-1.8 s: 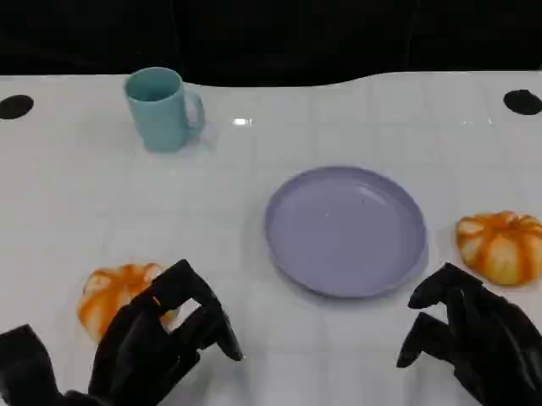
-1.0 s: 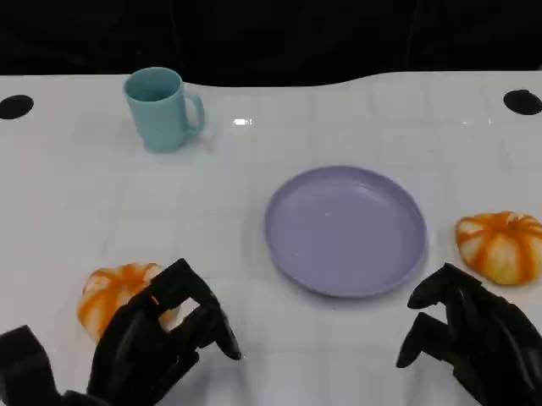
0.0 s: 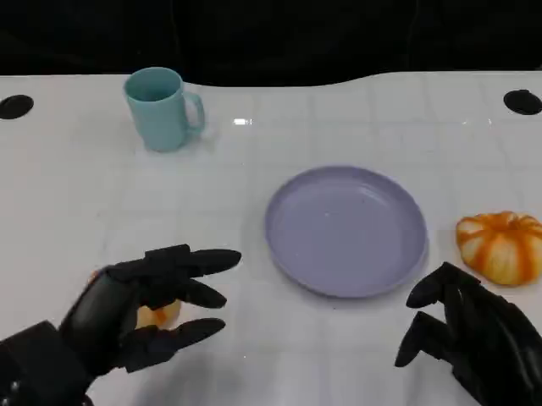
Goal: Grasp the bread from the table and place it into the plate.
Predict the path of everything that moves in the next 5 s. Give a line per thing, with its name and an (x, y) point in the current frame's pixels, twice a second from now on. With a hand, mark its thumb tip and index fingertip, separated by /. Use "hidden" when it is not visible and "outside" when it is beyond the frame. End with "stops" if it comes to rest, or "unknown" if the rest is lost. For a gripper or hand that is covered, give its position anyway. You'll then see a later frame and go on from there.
orange-striped round bread: (128, 304) (128, 304) (128, 304) (129, 305) (132, 303) (137, 296) (140, 293) (148, 277) (159, 254) (178, 223) (222, 191)
left robot hand: (223, 324)/(239, 256) (189, 340)/(214, 246) (156, 353)/(191, 243) (133, 355)/(173, 252) (129, 348)/(162, 259) (132, 336)/(158, 266) (133, 330)/(158, 267) (140, 314)/(163, 255) (150, 294)/(170, 237) (168, 266)/(186, 206) (210, 232)/(229, 174)

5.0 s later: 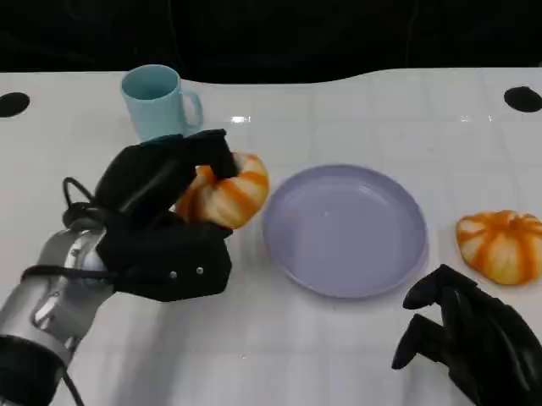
orange-striped round bread: (222, 191) (277, 182) (301, 191) (326, 200) (335, 211) (314, 225) (310, 228) stops
left robot hand: (210, 232)/(229, 174) (258, 222)/(288, 164) (282, 230)/(313, 173) (305, 238)/(337, 182) (315, 246)/(357, 188) (311, 253)/(356, 171) (310, 245)/(354, 154) (315, 240)/(340, 154) (297, 247)/(321, 170) (274, 257)/(301, 189) (263, 278)/(267, 226)
right robot hand: (395, 367)/(406, 306) (393, 372)/(404, 310) (390, 374)/(401, 313) (388, 376)/(398, 315) (386, 376)/(397, 316) (386, 377)/(397, 316) (388, 377)/(399, 316) (390, 374)/(401, 314) (393, 374)/(404, 313) stops

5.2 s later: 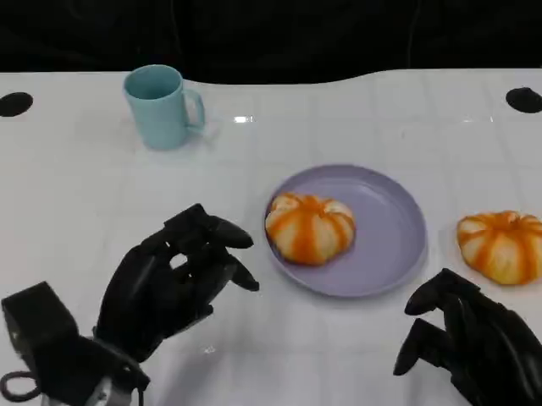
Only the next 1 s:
left robot hand: (257, 288)/(252, 243) (240, 328)/(229, 289) (233, 349)/(219, 312)

